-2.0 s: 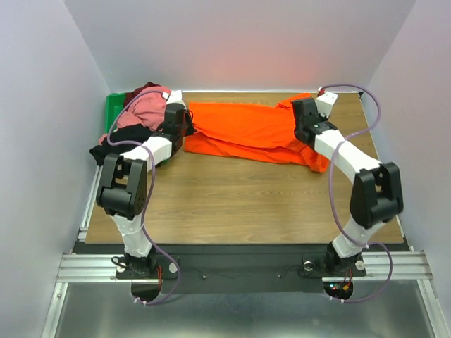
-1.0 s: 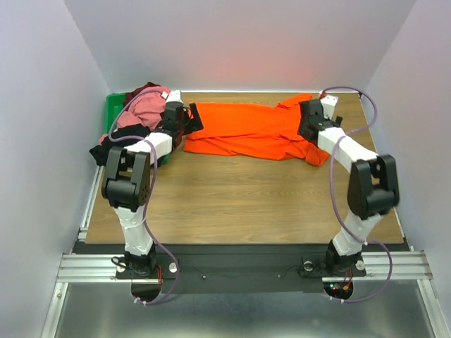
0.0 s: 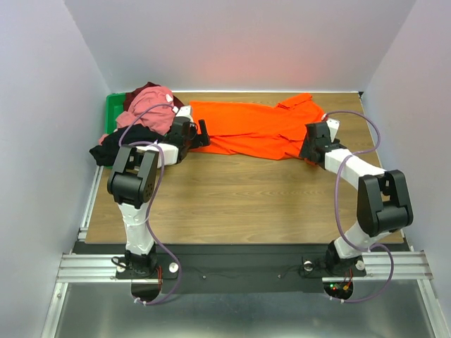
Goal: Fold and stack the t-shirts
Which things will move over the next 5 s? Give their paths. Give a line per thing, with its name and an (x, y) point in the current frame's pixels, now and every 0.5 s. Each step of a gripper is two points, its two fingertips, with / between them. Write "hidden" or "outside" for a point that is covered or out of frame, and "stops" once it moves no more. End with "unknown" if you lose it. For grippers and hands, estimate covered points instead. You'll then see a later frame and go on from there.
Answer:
orange t-shirt: (261, 130) (261, 130) (262, 129) (264, 129) (265, 132) (266, 132) (266, 132) (272, 134) (278, 137) stops
robot's right gripper: (309, 154)/(325, 159) (318, 159)/(319, 159) (335, 146)/(335, 146) (342, 135)/(358, 141) (327, 149)/(350, 158) (326, 168)/(346, 178) (329, 169)/(339, 174) (345, 168)/(346, 169) (352, 162)/(369, 173) (304, 148)/(324, 155) (278, 149)/(295, 151)

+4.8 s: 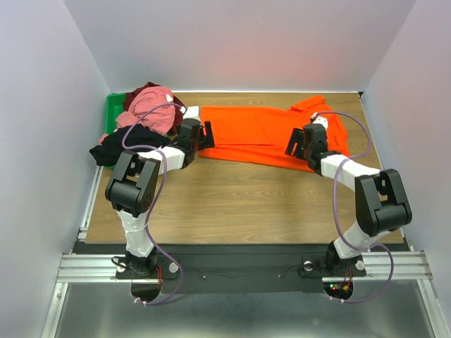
robot's left gripper: (193, 139)/(212, 137) (195, 141)/(212, 139) (199, 143)/(214, 142) (198, 143)/(213, 142) (202, 139)/(215, 139) (202, 140)/(214, 139) (209, 141)/(209, 141) (208, 134)/(208, 134) (206, 123)/(206, 123) (193, 122)/(208, 120) (200, 122)/(215, 121)
robot's right gripper: (289, 147)/(307, 151) (273, 154)/(290, 156) (270, 156)/(288, 158) (269, 163)/(286, 163) stops

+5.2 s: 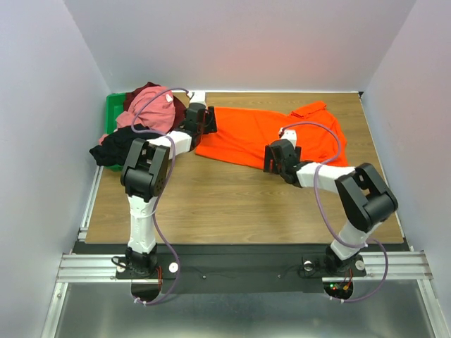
orange t-shirt: (276, 140) (277, 142) (279, 143) (277, 143) (276, 142) (276, 142) (273, 142) (271, 141) (267, 142) stops
robot's left gripper: (199, 124)/(214, 123) (204, 132)/(219, 132) (213, 135)/(227, 135) (208, 134)/(223, 134) (208, 133)/(222, 134) (208, 133)/(222, 134) (205, 136)/(220, 136) (203, 137)/(218, 137) (197, 140)/(213, 139) stops
robot's right gripper: (269, 164)/(288, 164) (301, 130)/(323, 138) (311, 146)/(330, 154) (314, 149)/(330, 156) (313, 147)/(327, 154) (317, 152)/(317, 152) (326, 139)/(326, 139) (319, 134)/(335, 139) (332, 145)/(346, 151) (326, 145)/(339, 151) (328, 146)/(341, 152)

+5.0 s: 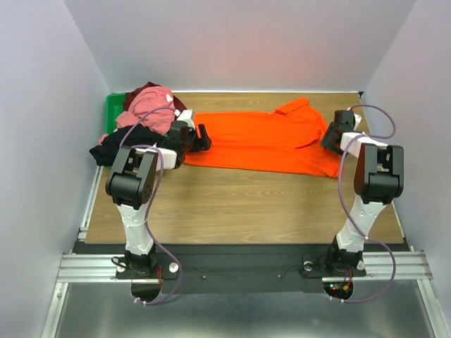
orange t-shirt: (265, 142) (275, 144) (275, 145) (275, 145) (275, 145) (275, 145) (275, 145) (275, 145) (275, 147) (276, 155) (276, 164)
robot's left gripper: (195, 142)/(211, 141) (197, 153)/(213, 152) (201, 120)/(219, 119) (207, 134)/(224, 134) (205, 135)/(222, 136) (203, 134)/(220, 135) (205, 137)/(222, 138) (217, 136)/(233, 138) (211, 138)/(227, 139) (208, 142)/(224, 142) (200, 151)/(217, 150)
robot's right gripper: (328, 146)/(341, 152) (339, 151)/(353, 159) (311, 118)/(327, 124) (306, 135)/(320, 140) (310, 137)/(312, 138) (304, 137)/(305, 137) (300, 137)/(315, 141) (301, 134)/(316, 139) (297, 136)/(316, 143) (300, 151)/(319, 159) (299, 162)/(319, 170)

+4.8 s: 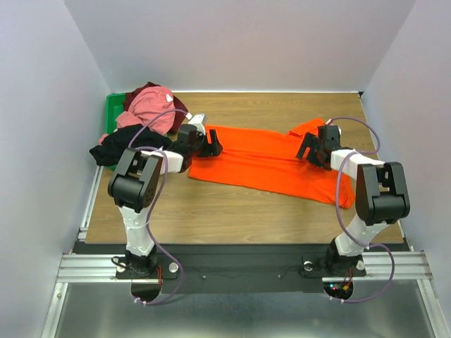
orange t-shirt: (276, 162) (274, 166) (273, 169) (273, 169) (273, 169) (273, 169) (273, 169) (273, 169) (273, 170) stops
robot's left gripper: (206, 148)/(222, 147) (193, 125)/(212, 123) (189, 126)/(207, 124) (189, 128)/(206, 125) (189, 128)/(206, 126) (189, 128)/(206, 125) (189, 125)/(205, 123) (198, 126)/(201, 126) (198, 128)/(198, 128) (196, 123)/(196, 123) (194, 130)/(194, 130)
robot's right gripper: (300, 157)/(320, 166) (299, 124)/(319, 132) (311, 119)/(330, 128) (321, 121)/(338, 129) (321, 126)/(330, 131) (324, 129)/(324, 129) (323, 132)/(323, 132) (322, 133)/(322, 133) (328, 124)/(328, 124) (336, 128)/(336, 128) (340, 149)/(340, 149)

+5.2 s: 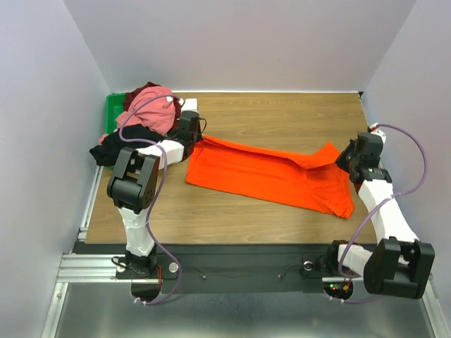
orange t-shirt: (273, 175) (275, 177) (275, 177) (275, 177) (275, 177) (276, 178) (277, 180) stops
robot's left gripper: (195, 131)/(195, 131) (180, 147)/(198, 145) (196, 137)/(215, 136) (199, 142)/(216, 141) (198, 141)/(214, 139) (196, 140)/(212, 138) (196, 140)/(212, 138) (217, 146)/(234, 146) (206, 147)/(223, 145) (208, 144)/(227, 144) (219, 146)/(237, 149)
robot's right gripper: (340, 158)/(340, 158) (331, 166)/(349, 177) (325, 155)/(338, 163) (325, 151)/(334, 157) (327, 155)/(333, 159) (329, 161)/(329, 161) (339, 157)/(339, 157) (337, 163)/(337, 163) stops

